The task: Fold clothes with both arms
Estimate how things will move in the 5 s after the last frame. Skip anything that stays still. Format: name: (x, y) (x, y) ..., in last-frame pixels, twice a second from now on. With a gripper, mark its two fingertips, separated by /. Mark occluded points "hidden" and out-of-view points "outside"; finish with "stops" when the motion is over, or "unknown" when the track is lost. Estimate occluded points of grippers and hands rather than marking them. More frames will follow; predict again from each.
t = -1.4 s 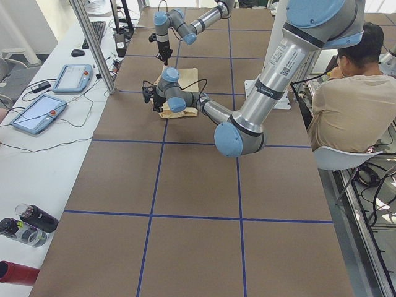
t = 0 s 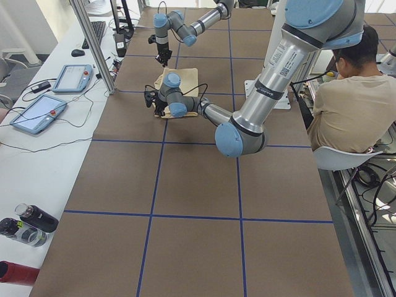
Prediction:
pale yellow shirt: (178, 93) (178, 93) (178, 93) (178, 93) (178, 93) (178, 93) (178, 93) (181, 92) (190, 88) (199, 86) (208, 84)
robot's left gripper: (157, 114)/(156, 112) (154, 113)/(154, 110) (155, 109)/(154, 105) (153, 108)/(152, 103) (150, 108)/(149, 102) (150, 110)/(149, 104) (150, 112)/(149, 107) (150, 114)/(149, 108) (150, 112)/(149, 107) (154, 104)/(154, 98) (168, 102)/(167, 96)
robot's right gripper: (164, 67)/(166, 66) (163, 65)/(165, 63) (177, 63)/(181, 61) (188, 69)/(192, 67) (191, 69)/(195, 67) (195, 71)/(199, 69) (197, 71)/(197, 71) (197, 69)/(197, 69) (212, 67)/(212, 67) (234, 72)/(234, 72) (247, 73)/(247, 73)

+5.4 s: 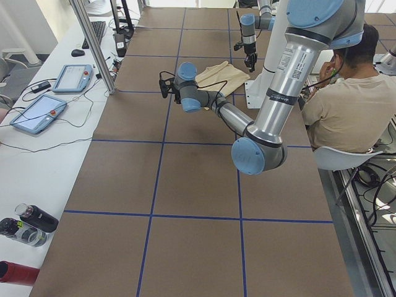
pale yellow shirt: (215, 83) (215, 83) (215, 83) (215, 83) (215, 83) (215, 83) (214, 83) (209, 87) (196, 94) (192, 97) (192, 97)
robot's left gripper: (175, 101)/(174, 94) (196, 104)/(193, 96) (209, 106)/(206, 98) (210, 108)/(206, 99) (209, 110)/(205, 101) (208, 110)/(205, 103) (203, 105)/(203, 104) (184, 101)/(184, 100) (160, 104)/(160, 104) (154, 105)/(154, 100) (151, 100)/(151, 93)
robot's right gripper: (251, 72)/(253, 71) (236, 60)/(243, 56) (210, 48)/(219, 46) (205, 48)/(215, 46) (205, 49)/(215, 47) (205, 49)/(215, 46) (204, 48)/(214, 46) (203, 48)/(213, 46) (199, 50)/(209, 48) (196, 57)/(206, 54) (201, 70)/(210, 68)

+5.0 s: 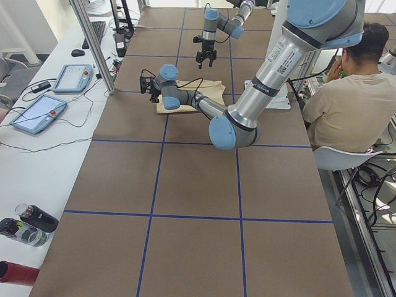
robot's left gripper: (151, 100)/(151, 93) (152, 100)/(151, 94) (152, 102)/(151, 95) (152, 102)/(152, 95) (152, 102)/(152, 95) (153, 100)/(152, 93) (159, 97)/(158, 90) (172, 96)/(171, 89) (205, 98)/(201, 87) (221, 104)/(215, 91) (228, 105)/(221, 92)
robot's right gripper: (201, 70)/(210, 69) (209, 79)/(218, 78) (212, 83)/(220, 82) (213, 84)/(219, 83) (215, 85)/(216, 84) (215, 83)/(216, 83) (216, 81)/(217, 81) (220, 80)/(220, 80) stops

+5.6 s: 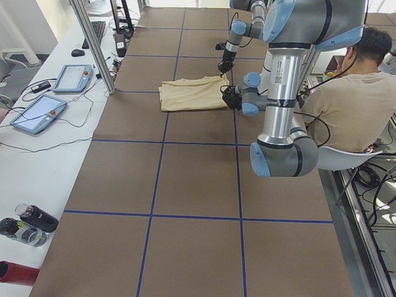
pale yellow shirt: (194, 95) (194, 94) (194, 94) (194, 94) (200, 93) (205, 93) (205, 93) (200, 94) (195, 94) (191, 95) (187, 95)
robot's left gripper: (233, 108)/(225, 98) (233, 108)/(226, 101) (228, 106)/(227, 105) (226, 104)/(226, 104) (237, 97)/(237, 97) (243, 92)/(243, 92) (228, 87)/(228, 87) (213, 90)/(213, 90) (200, 93)/(200, 93) (186, 96)/(186, 96) (173, 103)/(172, 103)
robot's right gripper: (221, 77)/(222, 77) (221, 77)/(222, 77) (221, 77)/(222, 77) (222, 77)/(222, 77) (226, 75)/(226, 75) (229, 71)/(229, 71) (220, 66)/(221, 66) (207, 66)/(208, 66) (194, 71)/(195, 71) (182, 75)/(183, 75) (170, 81)/(171, 80)

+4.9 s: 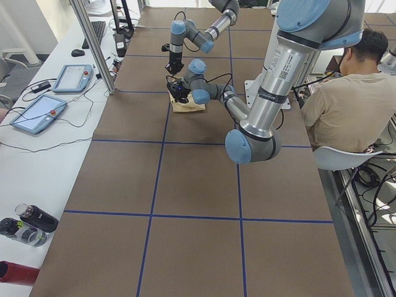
robot's left gripper: (177, 101)/(177, 101) (163, 108)/(160, 102) (162, 104)/(159, 98) (160, 100)/(158, 95) (160, 99)/(158, 94) (160, 99)/(158, 94) (161, 101)/(158, 96) (161, 102)/(158, 97) (161, 101)/(158, 96) (159, 102)/(157, 98) (157, 110)/(157, 108)
robot's right gripper: (174, 79)/(175, 79) (158, 79)/(164, 77) (159, 75)/(169, 72) (170, 81)/(178, 78) (172, 83)/(179, 81) (174, 84)/(177, 83) (171, 85)/(172, 85) (166, 85)/(166, 85) (163, 86)/(166, 85) (155, 79)/(162, 77) (155, 61)/(162, 59)

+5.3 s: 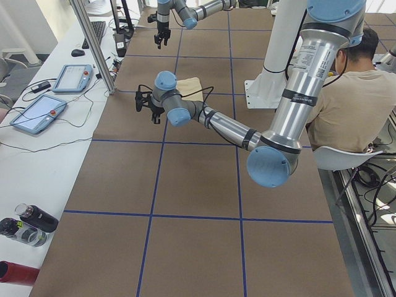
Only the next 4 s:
robot's left gripper: (154, 120)/(154, 119) (145, 149)/(145, 148) (132, 178)/(133, 177) (128, 198)/(138, 183) (129, 197)/(141, 178) (139, 192)/(150, 172) (144, 192)/(155, 172) (144, 185)/(156, 167) (146, 176)/(159, 159)
robot's right gripper: (159, 50)/(165, 46) (169, 29)/(173, 26) (179, 12)/(181, 8) (187, 6)/(185, 0) (187, 7)/(186, 1) (187, 7)/(187, 3) (188, 9)/(188, 4) stops

